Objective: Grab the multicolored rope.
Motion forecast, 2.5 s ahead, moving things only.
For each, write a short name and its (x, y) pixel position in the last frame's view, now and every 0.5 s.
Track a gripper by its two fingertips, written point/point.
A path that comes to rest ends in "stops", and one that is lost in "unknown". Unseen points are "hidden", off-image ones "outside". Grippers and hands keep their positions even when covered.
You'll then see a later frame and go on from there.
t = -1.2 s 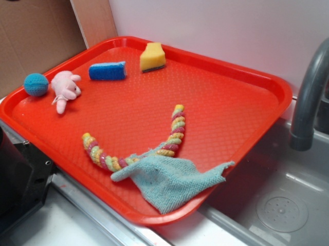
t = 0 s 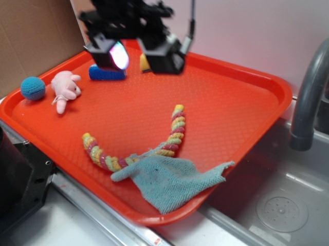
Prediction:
multicolored rope: (135, 158) (135, 158) (135, 158) (119, 144) (88, 72) (78, 32)
light blue cloth: (168, 180) (168, 180) (168, 180) (159, 180) (156, 180) (156, 180)
robot's right gripper: (127, 73)/(171, 75) (156, 119)/(199, 126) (177, 132)/(206, 136) (157, 104)/(171, 108) (102, 6)/(114, 7) outside

